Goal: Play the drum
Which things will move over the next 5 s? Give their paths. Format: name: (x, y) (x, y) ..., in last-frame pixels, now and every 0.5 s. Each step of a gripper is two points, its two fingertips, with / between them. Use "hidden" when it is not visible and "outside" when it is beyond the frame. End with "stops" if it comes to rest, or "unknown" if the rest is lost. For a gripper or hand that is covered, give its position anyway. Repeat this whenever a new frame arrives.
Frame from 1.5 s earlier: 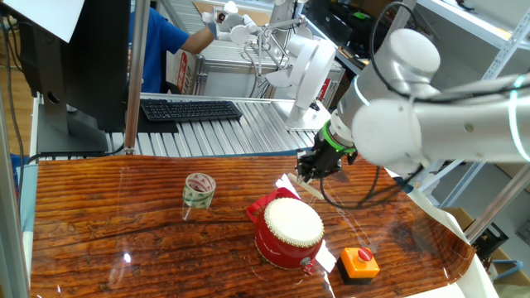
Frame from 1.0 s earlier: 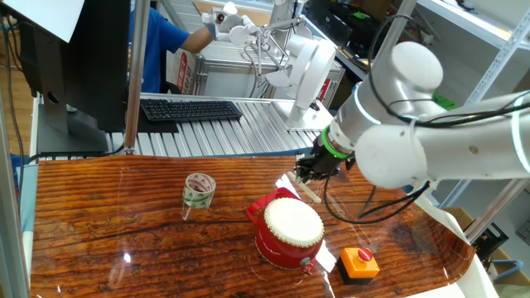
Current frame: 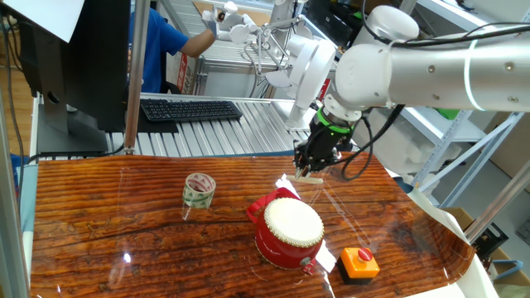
wooden drumstick: (304, 179) (303, 182) (302, 184) (301, 186) (301, 188) (300, 191) (300, 193) (301, 197) (301, 200) stops
gripper: (297, 177)/(301, 178) (297, 178)/(301, 179) (295, 179)/(299, 180) (294, 181)/(297, 182) (294, 185)/(298, 186) (295, 186)/(299, 187) (294, 189)/(298, 190) (294, 190)/(297, 191) (294, 195)/(298, 196) stops

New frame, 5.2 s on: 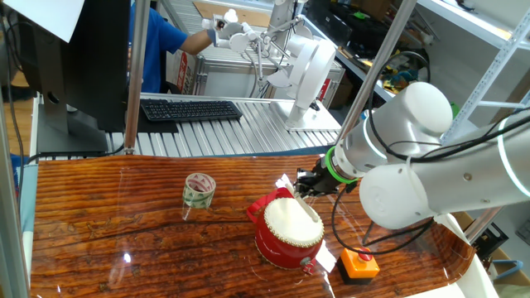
gripper: (296, 195)/(299, 196) (295, 195)/(299, 196) (294, 196)/(297, 197) (294, 196)/(297, 197) (294, 196)/(298, 197) (294, 197)/(298, 198) (295, 197)/(298, 198) (293, 196)/(300, 198) (298, 195)/(304, 197) (307, 194)/(308, 194) (320, 191)/(320, 191)

